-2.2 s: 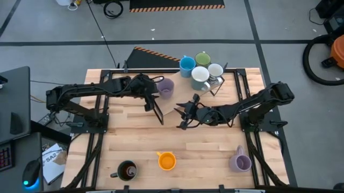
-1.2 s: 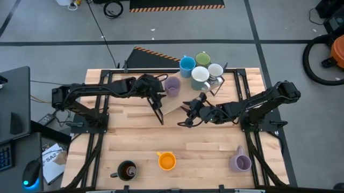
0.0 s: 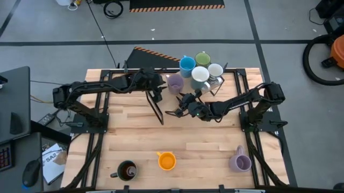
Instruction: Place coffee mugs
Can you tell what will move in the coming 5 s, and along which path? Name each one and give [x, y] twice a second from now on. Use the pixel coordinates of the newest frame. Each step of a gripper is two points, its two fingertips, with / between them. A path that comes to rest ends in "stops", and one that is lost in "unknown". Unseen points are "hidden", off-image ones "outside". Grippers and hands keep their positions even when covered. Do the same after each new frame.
smooth purple mug: [175, 84] [176, 80] [176, 78] stops
robot's left gripper: [166, 83]/[167, 87] [166, 78]/[167, 82] [166, 76]/[167, 81] [165, 78]/[166, 82] [164, 76]/[165, 80] [164, 76]/[165, 80] [162, 76]/[163, 81] [160, 70]/[161, 74] [160, 86]/[160, 91] [158, 111]/[156, 116] [145, 132]/[143, 136]
robot's right gripper: [177, 96]/[180, 93] [177, 93]/[180, 90] [176, 92]/[179, 90] [176, 91]/[179, 89] [175, 91]/[178, 88] [175, 88]/[178, 85] [174, 100]/[177, 96] [182, 79]/[185, 75] [181, 94]/[182, 90] [178, 120]/[178, 115] [188, 132]/[189, 128]

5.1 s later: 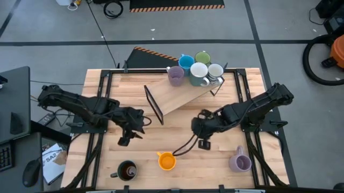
ribbed lavender mug: [240, 161] [240, 161] hidden hidden hidden hidden [201, 120] [190, 117] [178, 105] [172, 97] [171, 96]
robot's left gripper: [144, 134]/[142, 138] [146, 129]/[144, 134] [147, 128]/[145, 132] [147, 128]/[145, 132] [148, 128]/[146, 132] [151, 126]/[149, 131] [151, 124]/[150, 129] [150, 118]/[150, 124] [147, 108]/[147, 113] stops
robot's right gripper: [196, 136]/[196, 132] [223, 152]/[226, 148] [232, 169]/[239, 164] [235, 168]/[242, 164] [233, 164]/[235, 163] [220, 149]/[220, 148] [206, 136]/[207, 135] [196, 129]/[196, 127] [180, 114]/[180, 112] [175, 108]/[175, 107] [172, 105]/[173, 102]

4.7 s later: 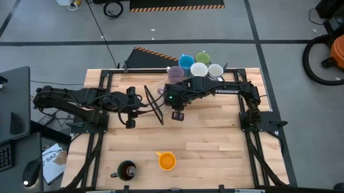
ribbed lavender mug: [170, 96] [172, 95] hidden [172, 96] [172, 96] [172, 96] [172, 96] [169, 95] [167, 95] [163, 93] [160, 92]
robot's left gripper: [147, 107]/[147, 112] [147, 107]/[147, 112] [147, 107]/[147, 112] [148, 107]/[148, 112] [147, 107]/[147, 112] [147, 107]/[147, 112] [146, 107]/[147, 112] [146, 107]/[147, 112] [146, 107]/[147, 112] [148, 101]/[149, 106] [146, 95]/[147, 100]
robot's right gripper: [173, 107]/[174, 105] [170, 104]/[171, 100] [167, 102]/[168, 96] [174, 99]/[175, 93] [181, 110]/[182, 105] [179, 113]/[181, 108] [181, 112]/[184, 107] [179, 107]/[182, 101] [174, 104]/[177, 99] [168, 102]/[171, 97] [165, 98]/[168, 92]

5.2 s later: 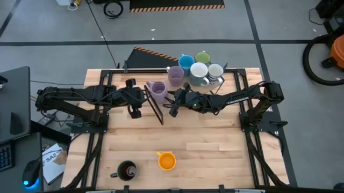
robot's left gripper: [146, 95]/[147, 100] [146, 95]/[147, 100] [146, 95]/[147, 100] [146, 95]/[147, 100] [143, 96]/[144, 101] [143, 96]/[144, 101] [143, 96]/[144, 101] [143, 96]/[144, 101] [143, 96]/[144, 101] [144, 98]/[144, 103] [141, 124]/[140, 130]
robot's right gripper: [165, 97]/[168, 92] [164, 103]/[167, 98] [161, 101]/[164, 96] [162, 101]/[165, 96] [179, 96]/[183, 91] [176, 95]/[181, 88] [175, 89]/[184, 82] [174, 89]/[183, 81] [174, 96]/[182, 88] [174, 85]/[182, 75] [176, 103]/[182, 91]

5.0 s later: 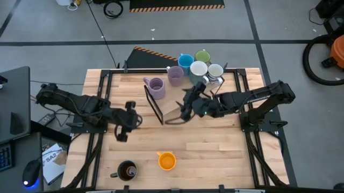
dark green mug: [126, 170] [126, 170] [126, 170] [126, 170] hidden hidden hidden hidden hidden [180, 111] [178, 110]
robot's left gripper: [142, 122]/[141, 127] [133, 141]/[132, 146] [132, 155]/[131, 160] [131, 174]/[131, 179] [130, 179]/[131, 184] [128, 177]/[128, 181] [130, 168]/[130, 170] [141, 151]/[140, 153] [164, 128]/[164, 130] [175, 112]/[175, 114] [177, 117]/[177, 119]
robot's right gripper: [176, 101]/[182, 90] [180, 129]/[183, 117] [190, 135]/[193, 123] [192, 141]/[195, 129] [189, 142]/[192, 130] [188, 143]/[191, 130] [187, 143]/[191, 131] [187, 142]/[190, 131] [194, 147]/[198, 136] [195, 146]/[199, 135] [199, 144]/[203, 134]

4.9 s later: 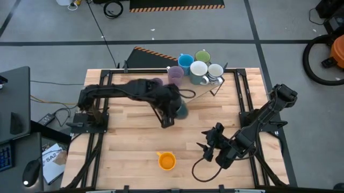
dark green mug: [178, 109] [179, 115] [181, 120] hidden hidden hidden hidden hidden [184, 126] stops
robot's left gripper: [176, 114]/[176, 116] [181, 127]/[181, 129] [181, 130]/[181, 132] [182, 132]/[182, 133] [182, 131]/[182, 135] [182, 131]/[182, 137] [184, 129]/[183, 135] [174, 130]/[172, 136] [177, 132]/[174, 139] [174, 137]/[171, 144] [170, 136]/[168, 143]

